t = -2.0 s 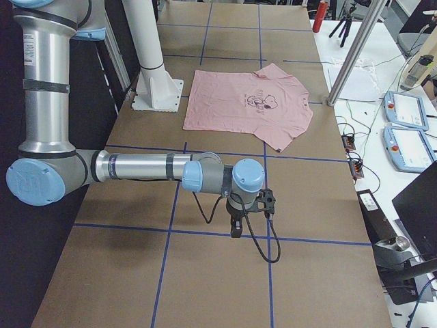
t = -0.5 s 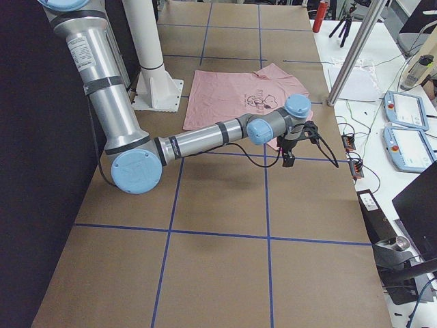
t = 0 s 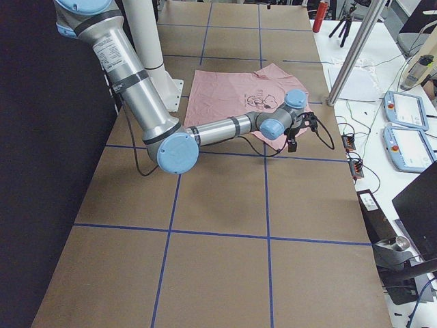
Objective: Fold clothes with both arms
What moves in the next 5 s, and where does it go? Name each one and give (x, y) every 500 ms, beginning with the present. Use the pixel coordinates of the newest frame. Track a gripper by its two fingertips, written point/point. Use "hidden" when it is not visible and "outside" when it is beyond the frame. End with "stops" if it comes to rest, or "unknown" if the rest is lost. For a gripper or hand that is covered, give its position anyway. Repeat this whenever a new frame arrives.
robot's left gripper: (274, 6)/(268, 10) (273, 10)/(269, 15) (273, 11)/(269, 15) (273, 11)/(269, 15) (273, 11)/(269, 15) (273, 11)/(268, 15) (273, 11)/(268, 15) (273, 11)/(269, 15) (273, 11)/(269, 15) (275, 13)/(272, 17) (274, 33)/(275, 38)
robot's right gripper: (286, 136)/(290, 152) (282, 140)/(286, 155) (278, 142)/(282, 155) (277, 143)/(281, 155) (278, 149)/(280, 152) (283, 140)/(283, 140) (277, 122)/(277, 122) (277, 111)/(277, 111) (279, 107)/(281, 113) (279, 97)/(282, 109) (269, 99)/(268, 110)

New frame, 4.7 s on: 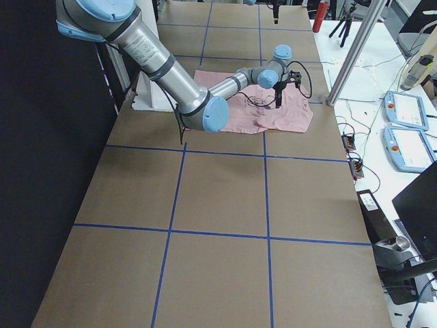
robot's left gripper: (276, 20)/(275, 25) (272, 45)/(273, 51) (271, 58)/(273, 65) (271, 61)/(273, 68) (270, 63)/(272, 69) (271, 65)/(272, 69) (273, 68)/(273, 68) (277, 73)/(277, 73) (276, 85)/(276, 85) (272, 83)/(276, 87) (256, 72)/(259, 77)
robot's right gripper: (276, 96)/(277, 108) (263, 104)/(262, 116) (262, 107)/(261, 119) (262, 107)/(261, 120) (262, 107)/(261, 120) (261, 107)/(261, 120) (261, 107)/(260, 119) (261, 107)/(260, 119) (259, 107)/(258, 119) (257, 107)/(256, 119) (246, 108)/(244, 121)

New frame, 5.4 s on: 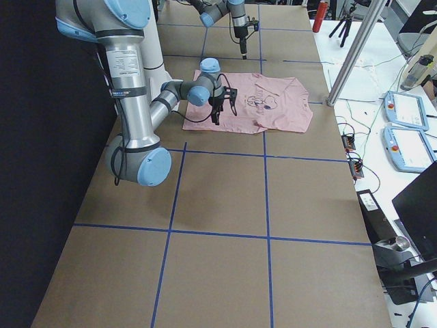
robot's left gripper: (245, 55)/(245, 61) (242, 51)/(241, 57) (242, 51)/(241, 57) (242, 50)/(241, 56) (242, 50)/(241, 56) (242, 51)/(241, 56) (242, 51)/(241, 57) (224, 60)/(226, 67) (196, 69)/(200, 77) (191, 69)/(194, 77) (191, 69)/(195, 77)
robot's right gripper: (221, 112)/(218, 125) (197, 117)/(193, 129) (191, 120)/(186, 131) (189, 123)/(185, 134) (187, 125)/(184, 133) (186, 126)/(185, 129) (187, 124)/(186, 124) (187, 121)/(187, 122) (190, 120)/(190, 120) stops

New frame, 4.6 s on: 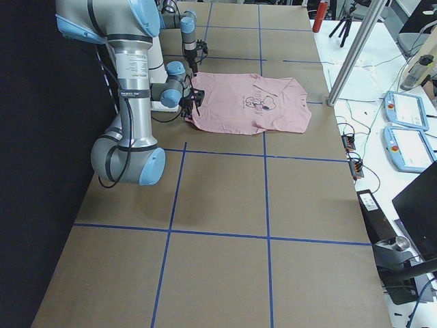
pink printed T-shirt: (247, 103) (248, 103) (248, 103) (248, 103) (248, 103) (247, 102) (245, 101) (239, 99) (235, 97) (242, 98) (249, 99)
robot's left gripper: (191, 69)/(195, 77) (191, 69)/(195, 77) (194, 69)/(197, 76) (194, 70)/(197, 76) (194, 73)/(196, 76) (195, 74)/(195, 74) (193, 65)/(193, 65) (182, 53)/(182, 53) (188, 50)/(188, 50) (221, 50)/(221, 50) (250, 56)/(250, 56)
robot's right gripper: (191, 119)/(191, 119) (191, 119)/(191, 119) (192, 119)/(191, 120) (192, 119)/(192, 119) (192, 119)/(192, 120) (192, 119)/(192, 119) (190, 113)/(190, 113) (178, 104)/(178, 104) (190, 103)/(190, 103) (230, 107)/(230, 107) (263, 108)/(263, 109)

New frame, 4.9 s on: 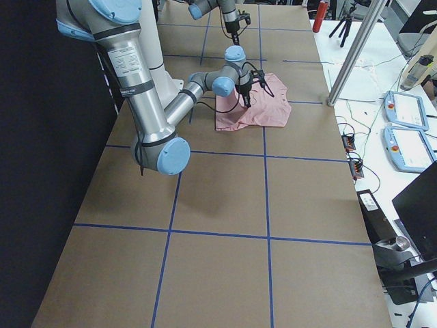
pink printed T-shirt: (247, 99) (253, 99) (258, 99) stops
robot's left gripper: (244, 55)/(244, 55) (263, 60)/(263, 60) (269, 66)/(269, 66) (273, 66)/(273, 67) (274, 67)/(274, 67) (273, 65)/(275, 68) (272, 60)/(275, 66) stops
robot's right gripper: (256, 107)/(256, 107) (279, 114)/(279, 114) (287, 119)/(287, 120) (288, 119)/(288, 119) (288, 117)/(288, 118) (286, 113)/(288, 121) (269, 109)/(271, 123) (247, 115)/(245, 128) (244, 121)/(242, 134) (243, 121)/(240, 134) (241, 122)/(239, 133)

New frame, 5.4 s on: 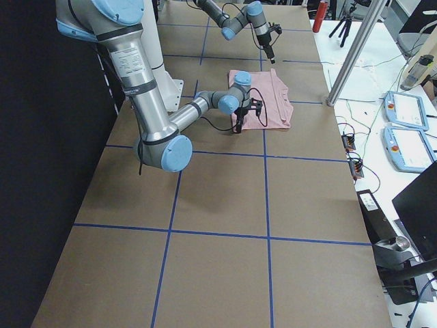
pink printed T-shirt: (260, 100) (255, 103) (250, 106) (245, 109) (238, 111) (231, 113) (226, 114) stops
robot's left gripper: (269, 59)/(272, 64) (269, 59)/(272, 64) (269, 59)/(272, 64) (269, 59)/(272, 64) (267, 61)/(271, 65) (259, 65)/(263, 69) (230, 72)/(236, 77) (219, 77)/(226, 83) (221, 78)/(228, 84) (223, 80)/(227, 84) (225, 81)/(225, 82)
robot's right gripper: (240, 126)/(239, 130) (237, 126)/(237, 126) (229, 128)/(229, 128) (212, 132)/(212, 132) (182, 126)/(182, 127) (183, 118)/(180, 127) (205, 108)/(201, 121) (213, 106)/(208, 120) stops

